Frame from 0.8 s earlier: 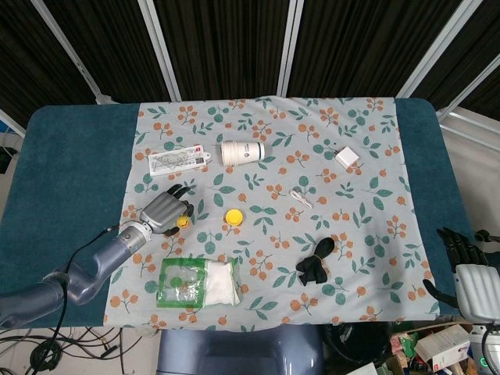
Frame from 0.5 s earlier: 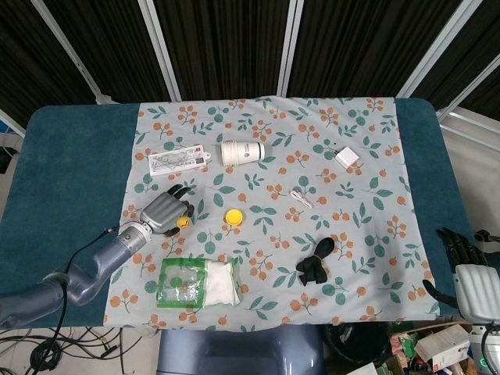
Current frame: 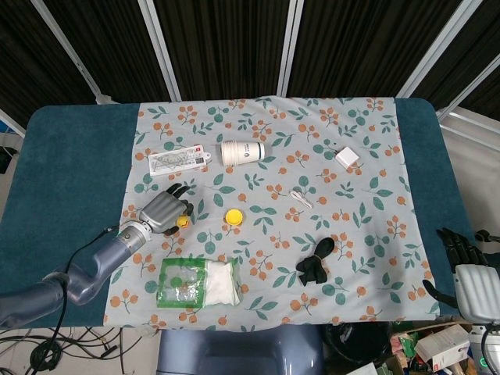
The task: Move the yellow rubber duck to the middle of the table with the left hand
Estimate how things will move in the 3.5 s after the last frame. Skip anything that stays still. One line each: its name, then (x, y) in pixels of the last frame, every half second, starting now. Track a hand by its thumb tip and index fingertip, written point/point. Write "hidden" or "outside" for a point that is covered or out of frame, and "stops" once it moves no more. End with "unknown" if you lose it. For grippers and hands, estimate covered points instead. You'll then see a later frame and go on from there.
yellow rubber duck: (182, 222) (181, 223) (182, 222) (198, 219) (220, 216) (230, 216) stops
left robot hand: (177, 228)/(187, 216) (177, 230)/(186, 218) (180, 229)/(188, 217) (197, 226)/(204, 214) (219, 223)/(226, 211) (229, 223)/(236, 211) (227, 229)/(254, 191) (195, 209)/(215, 159)

